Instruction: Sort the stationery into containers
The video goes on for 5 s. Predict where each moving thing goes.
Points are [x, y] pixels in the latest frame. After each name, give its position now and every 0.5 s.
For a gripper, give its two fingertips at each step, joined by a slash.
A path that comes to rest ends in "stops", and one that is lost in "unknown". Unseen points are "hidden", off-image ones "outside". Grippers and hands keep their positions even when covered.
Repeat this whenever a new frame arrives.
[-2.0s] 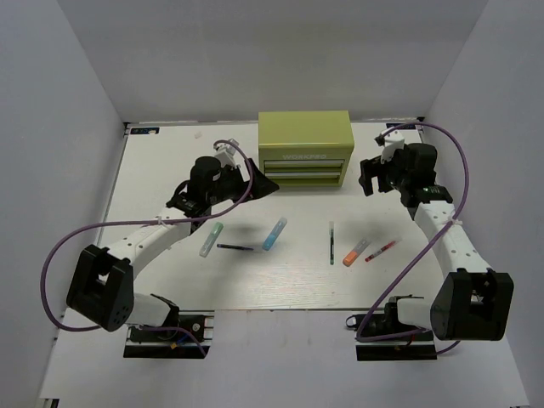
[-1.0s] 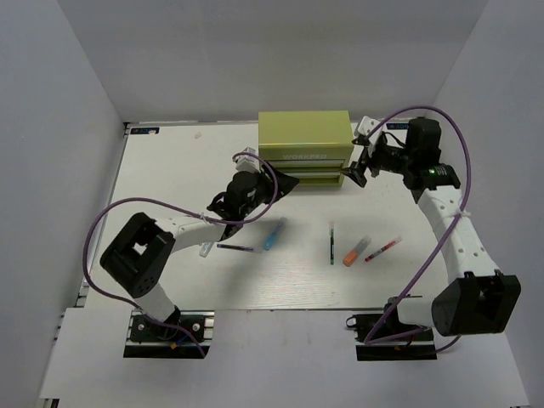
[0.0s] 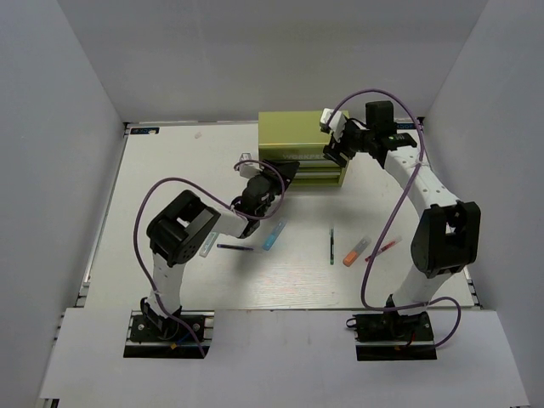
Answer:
robot's left gripper: [291, 171]/[298, 162] [294, 167]/[297, 161] [293, 166]/[296, 159] [294, 163]/[295, 159] [294, 160]/[294, 159] [293, 166]/[293, 165] [294, 180]/[294, 179] [287, 196]/[290, 188] [284, 203]/[289, 193] [277, 193]/[289, 184] [239, 212]/[265, 207]
robot's right gripper: [324, 156]/[332, 135] [325, 154]/[332, 135] [325, 154]/[332, 135] [326, 154]/[332, 136] [326, 153]/[332, 136] [327, 149]/[331, 134] [327, 149]/[332, 134] [324, 154]/[333, 130] [328, 175]/[335, 149] [336, 216]/[335, 208] [351, 259]/[344, 242]

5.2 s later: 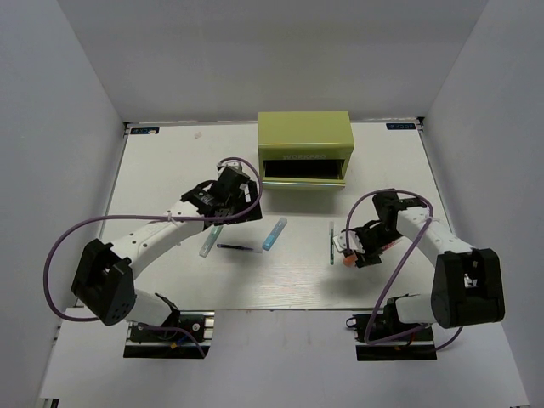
orange highlighter: [356, 252] [356, 252] [354, 241] [333, 184] [310, 169] [300, 176] stops
green highlighter: [211, 240] [211, 240] [211, 240] [211, 240] [211, 240] [211, 240] [215, 240] [221, 235] [248, 190] [276, 162] [296, 165]
dark blue pen: [239, 248] [239, 248] [239, 248] [239, 248] [239, 248] [239, 248] [242, 249] [250, 251] stops
robot's left gripper: [232, 218]/[258, 214] [222, 223]/[249, 220] [220, 226]/[247, 223] [213, 232]/[240, 230] [203, 229]/[230, 229] [201, 232]/[227, 233] [210, 236]/[224, 235] [217, 235]/[225, 235] [251, 181]/[257, 183] [281, 149]/[285, 155] [295, 155]/[301, 165]
robot's right gripper: [355, 265]/[347, 247] [356, 258]/[349, 244] [354, 250]/[351, 244] [326, 183]/[326, 176] [308, 167]/[311, 158] [305, 176]/[311, 159] [311, 191]/[315, 173] [310, 200]/[318, 174] [315, 197]/[317, 192] [322, 193]/[322, 193] [324, 197]/[328, 188]

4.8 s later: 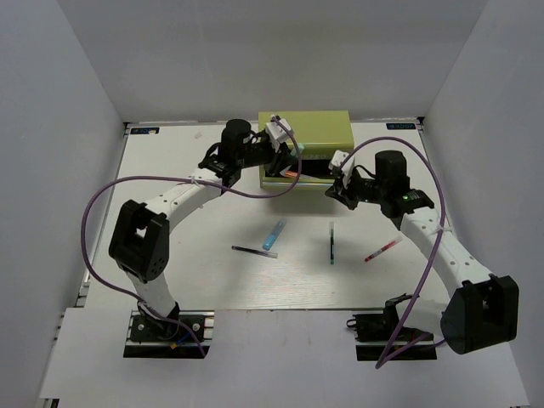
green highlighter: [289, 158] [303, 170] [311, 171] [313, 172] [313, 172] [313, 172] hidden hidden hidden hidden hidden
blue highlighter: [275, 234] [275, 234] [275, 234] [275, 234] [277, 235] [279, 232] [281, 212] [286, 179] hidden hidden hidden
robot's left gripper: [293, 153]/[297, 160] [294, 145]/[306, 163] [253, 162]/[278, 169] [214, 238]/[236, 225] [209, 246]/[229, 229] [209, 247]/[229, 230] [220, 243]/[238, 226] [228, 239]/[247, 223] [230, 237]/[248, 221] [232, 238]/[250, 221] [241, 229]/[259, 214]
robot's right gripper: [325, 192]/[325, 192] [321, 203]/[326, 188] [312, 223]/[308, 209] [284, 241]/[274, 230] [279, 243]/[269, 234] [279, 244]/[275, 239] [273, 216]/[270, 210] [288, 176]/[289, 169] [294, 169]/[295, 162] [288, 194]/[288, 194] [291, 189]/[291, 189]

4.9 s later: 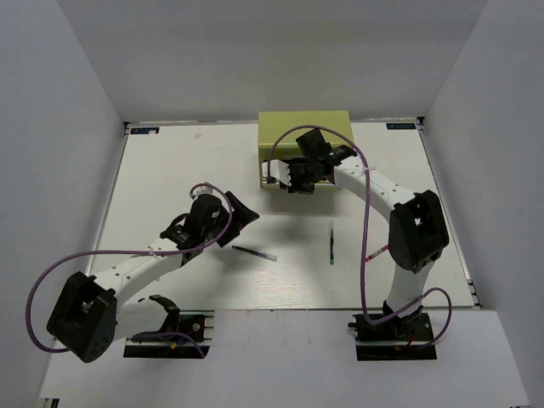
robot's left gripper: [239, 231]/[257, 216] [256, 216]/[272, 202] [273, 201]/[281, 191] [286, 181]/[290, 172] [287, 176]/[290, 167] [286, 175]/[289, 169] [287, 173]/[288, 169] [288, 186]/[289, 182] [286, 197]/[289, 187] [286, 201]/[291, 189] [279, 217]/[287, 204]
robot's right gripper: [290, 190]/[290, 190] [305, 174]/[305, 174] [313, 169]/[313, 169] [307, 163]/[316, 135] [307, 151]/[317, 133] [308, 149]/[317, 133] [308, 149]/[317, 133] [308, 148]/[317, 133] [308, 150]/[319, 131] [313, 156]/[326, 134] [320, 180]/[335, 157]

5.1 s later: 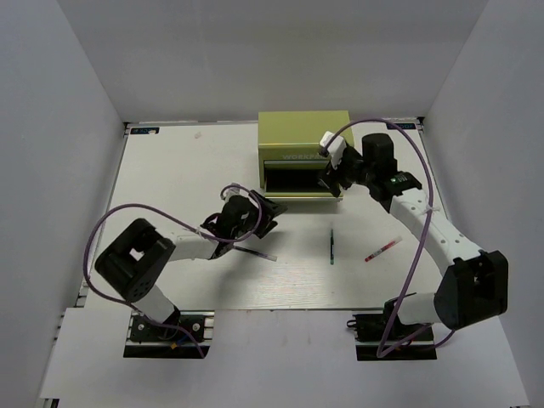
dark blue pen: [254, 252] [254, 252] [254, 252] [254, 252] [254, 252] [254, 252] [254, 252] [254, 253] [254, 256] [262, 224] [285, 186]
dark green pen: [332, 243] [332, 243] [331, 243] [330, 243] [322, 228] [310, 198] [305, 187] hidden hidden hidden hidden
robot's left gripper: [276, 221]/[286, 207] [236, 225]/[252, 205] [226, 247]/[243, 226] [227, 250]/[244, 229] [235, 252]/[249, 229] [244, 255]/[257, 232] [248, 256]/[260, 236] [249, 261]/[259, 248] [256, 259]/[258, 256] [262, 230]/[264, 229] [286, 187]/[288, 185]
robot's right gripper: [319, 181]/[331, 161] [326, 223]/[330, 217] [331, 238]/[339, 233] [327, 242]/[334, 238] [322, 242]/[323, 242] [303, 182]/[304, 181] [302, 186]/[303, 170] [304, 186]/[309, 168] [311, 198]/[318, 181] [319, 201]/[333, 181] [329, 196]/[343, 179]

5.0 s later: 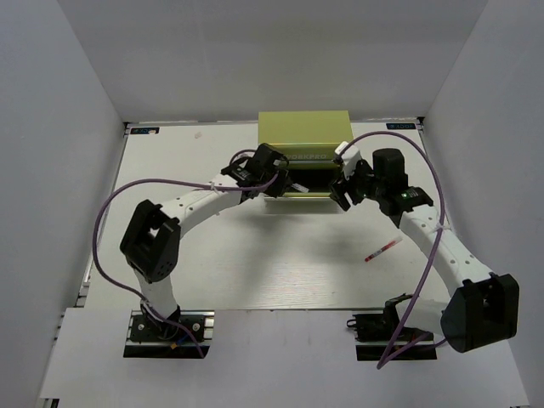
robot's left gripper: [289, 184]/[290, 182] [298, 182]/[303, 169] [293, 188]/[301, 171] [244, 224]/[256, 206] [246, 226]/[260, 209] [244, 231]/[261, 213] [243, 230]/[260, 214] [241, 227]/[257, 211] [236, 231]/[253, 215] [234, 235]/[251, 219] [234, 236]/[250, 220]
robot's right gripper: [330, 195]/[345, 178] [340, 195]/[359, 178] [342, 201]/[359, 183] [342, 223]/[351, 202] [345, 235]/[353, 213] [348, 239]/[355, 216] [351, 242]/[357, 218] [353, 243]/[357, 219] [370, 242]/[371, 219] [385, 246]/[380, 225] [385, 251]/[379, 234]

